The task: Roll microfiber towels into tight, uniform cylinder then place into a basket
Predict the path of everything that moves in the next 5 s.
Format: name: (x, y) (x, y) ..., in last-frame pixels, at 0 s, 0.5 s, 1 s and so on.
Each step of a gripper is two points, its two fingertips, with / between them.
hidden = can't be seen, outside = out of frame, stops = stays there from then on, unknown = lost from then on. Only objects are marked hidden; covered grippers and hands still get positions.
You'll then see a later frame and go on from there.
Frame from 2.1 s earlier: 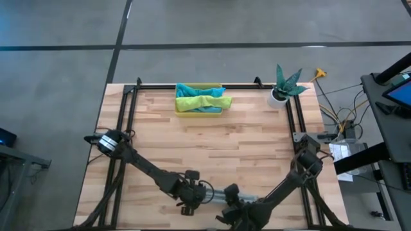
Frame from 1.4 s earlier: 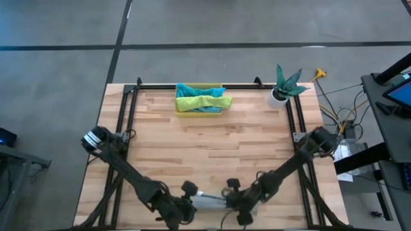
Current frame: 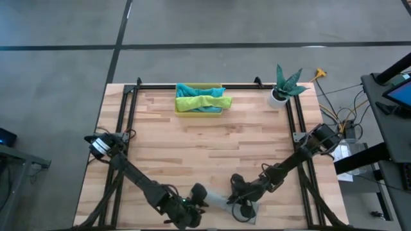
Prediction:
grey microfiber towel: (227, 205) (225, 203) (225, 202) (225, 200) (223, 200) (218, 198) (216, 196) (215, 195) (213, 195) (211, 195) (210, 194)
robot's left gripper: (209, 206)/(206, 210) (215, 198)/(208, 208) (219, 190)/(213, 199) (217, 186)/(215, 194) (214, 191)/(213, 191) (210, 185)/(210, 185) (210, 183)/(210, 183) (209, 183)/(209, 183) (208, 186)/(208, 186) (206, 184)/(206, 184) (205, 184)/(205, 184)
robot's right gripper: (227, 202)/(227, 202) (226, 202)/(226, 202) (225, 203)/(225, 203) (225, 203)/(225, 203) (226, 205)/(225, 200) (234, 207)/(231, 196) (229, 213)/(228, 201) (228, 206)/(228, 192) (230, 204)/(232, 187) (225, 202)/(232, 186) (225, 207)/(231, 192)

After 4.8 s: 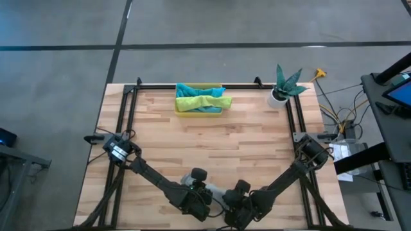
grey microfiber towel: (211, 194) (209, 193) (204, 185) (202, 156) (203, 120) (203, 103) (204, 104) (204, 105) (205, 106) stops
robot's left gripper: (205, 184)/(205, 184) (204, 183)/(204, 183) (198, 178)/(198, 178) (194, 150)/(194, 150) (193, 121)/(193, 121) (185, 99)/(185, 99) (188, 104)/(188, 104) (185, 105)/(185, 110) (181, 99)/(180, 107) (181, 103)/(180, 111) (177, 101)/(177, 108)
robot's right gripper: (224, 208)/(230, 193) (227, 205)/(230, 195) (232, 193)/(232, 193) (228, 156)/(228, 156) (227, 116)/(227, 115) (219, 94)/(219, 94) (222, 101)/(222, 100) (224, 106)/(224, 104) (222, 110)/(223, 103) (226, 116)/(227, 109) (223, 116)/(223, 109)

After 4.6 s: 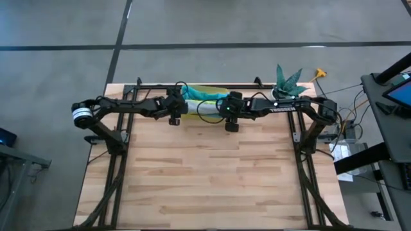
robot's left gripper: (180, 102)/(180, 109) (176, 100)/(176, 107) (174, 100)/(174, 111) (167, 89)/(169, 100) (183, 106)/(184, 118) (185, 111)/(184, 121) stops
robot's right gripper: (226, 117)/(227, 110) (223, 116)/(224, 109) (224, 117)/(226, 106) (225, 115)/(226, 104) (219, 122)/(219, 111) (219, 122)/(219, 111) (222, 119)/(223, 110) (236, 114)/(236, 106) (233, 121)/(232, 114) (233, 130)/(232, 123) (222, 119)/(224, 112)

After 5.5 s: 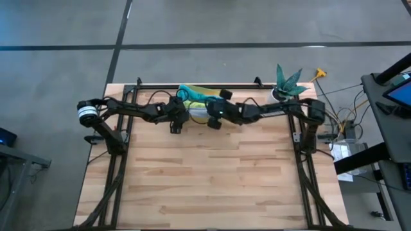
grey microfiber towel: (206, 114) (207, 115) (209, 114) (211, 118) (211, 117) (211, 117) (212, 117) (214, 116) (215, 114) stops
robot's left gripper: (184, 110)/(184, 121) (181, 108)/(182, 119) (180, 104)/(181, 115) (178, 100)/(181, 112) (191, 106)/(192, 118) (192, 107)/(193, 118) (192, 107)/(195, 117) (191, 107)/(194, 118) (191, 107)/(194, 118) (185, 102)/(188, 113) (178, 112)/(180, 119)
robot's right gripper: (209, 106)/(210, 103) (214, 114)/(214, 114) (212, 109)/(212, 109) (214, 113)/(214, 113) (210, 112)/(210, 112) (212, 115)/(212, 115) (211, 118)/(213, 112) (225, 108)/(230, 99) (237, 127)/(240, 119) (235, 133)/(238, 127) (247, 139)/(247, 138)

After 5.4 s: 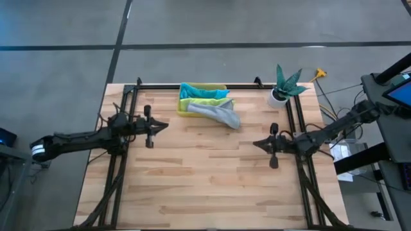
robot's left gripper: (170, 125)/(170, 125) (169, 134)/(169, 134) (162, 134)/(162, 134) (163, 134)/(163, 134) (167, 136)/(167, 136) (169, 137)/(169, 137) (169, 138)/(169, 138) (170, 139)/(170, 139) (170, 139)/(170, 139) (171, 141)/(171, 141) (171, 143)/(171, 143)
robot's right gripper: (252, 143)/(252, 143) (252, 137)/(252, 137) (258, 126)/(258, 126) (261, 129)/(261, 129) stops

